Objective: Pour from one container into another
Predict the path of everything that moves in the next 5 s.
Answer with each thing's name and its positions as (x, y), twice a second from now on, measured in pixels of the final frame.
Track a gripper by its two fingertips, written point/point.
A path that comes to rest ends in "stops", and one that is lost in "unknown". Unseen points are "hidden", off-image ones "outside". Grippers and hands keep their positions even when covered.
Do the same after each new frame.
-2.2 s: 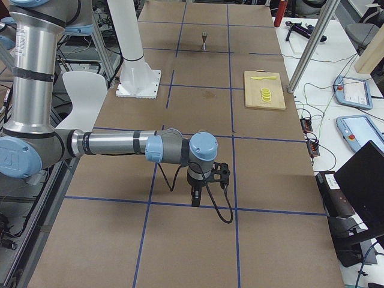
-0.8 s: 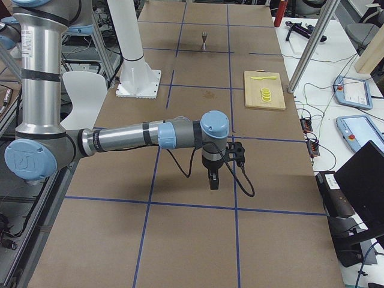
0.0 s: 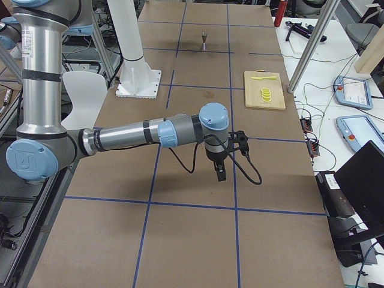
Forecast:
robot's left gripper: outside/(214, 3) outside/(215, 2) (221, 1)/(215, 6) (220, 12)/(215, 16) (217, 19)/(214, 23) (213, 24)/(211, 29) (207, 28)/(205, 34) (203, 35)/(201, 41) (202, 40)/(200, 46) stops
robot's right gripper: (216, 158)/(221, 178) (214, 152)/(218, 171) (213, 153)/(217, 173) (212, 155)/(215, 175) (210, 157)/(214, 177) (210, 158)/(213, 178) stops

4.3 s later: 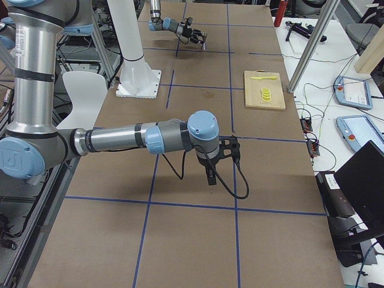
steel jigger: (204, 41) (204, 41) (204, 40) (204, 39) (204, 38) (205, 36) (205, 40) (205, 44) (205, 49) (207, 53) (209, 57)
robot's left gripper: (202, 41)/(200, 47) (202, 42)/(200, 48) (202, 44)/(201, 48) (203, 44)/(202, 46) (203, 43)/(202, 44) (203, 42)/(202, 43) (204, 46)/(203, 47) (204, 49)/(201, 50) (203, 58)/(200, 59) (206, 64)/(203, 64) (208, 66)/(204, 66)
robot's right gripper: (210, 160)/(213, 181) (210, 160)/(212, 181) (210, 160)/(212, 181) (210, 160)/(213, 180) (210, 160)/(213, 181) (210, 161)/(212, 181) (208, 162)/(210, 184) (207, 163)/(209, 184) (208, 163)/(209, 185) (210, 151)/(210, 172) (211, 125)/(208, 143)

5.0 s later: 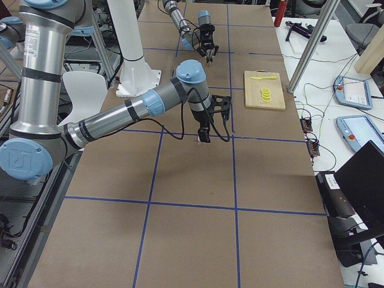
robot's right gripper: (211, 123)/(208, 141) (212, 111)/(209, 127) (210, 111)/(206, 125) (207, 116)/(204, 129) (206, 121)/(204, 134) (206, 123)/(204, 135) (206, 128)/(204, 139) (205, 132)/(203, 143) (205, 135)/(203, 145) (206, 138)/(205, 144) (207, 136)/(206, 141)

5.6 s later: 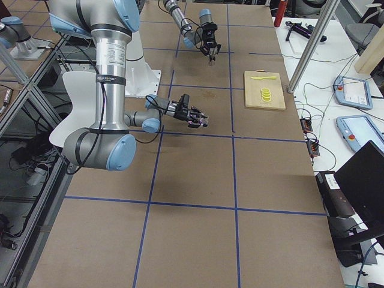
steel jigger: (212, 57) (212, 59) (212, 62) (212, 63) stops
small clear glass cup: (204, 119) (207, 115) (210, 101) (212, 88) (215, 75) (217, 63) (218, 59) stops
robot's left gripper: (211, 65)/(207, 65) (210, 67)/(207, 67) (210, 70)/(207, 70) stops
robot's right gripper: (208, 119)/(207, 125) (211, 115)/(211, 120) (214, 102)/(215, 107) (215, 87)/(217, 90) (218, 72)/(220, 74) (219, 64)/(221, 65) (219, 62)/(221, 62) stops

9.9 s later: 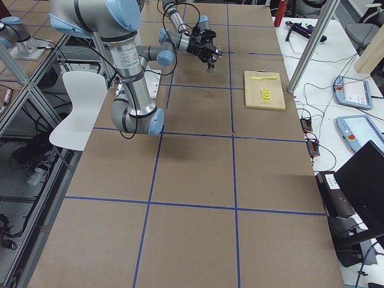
steel jigger: (211, 64) (212, 59) (212, 53) (213, 48) (207, 39) (201, 32) (200, 34) (199, 35) (199, 35) (200, 33) (201, 31)
robot's left gripper: (209, 72)/(206, 72) (210, 71)/(207, 71) (211, 65)/(208, 66) (211, 57)/(208, 58) (203, 48)/(200, 48) (200, 39)/(197, 39) (199, 37)/(197, 37) (195, 43)/(193, 43) (197, 41)/(195, 42) (201, 35)/(200, 37) (202, 35)/(201, 36)

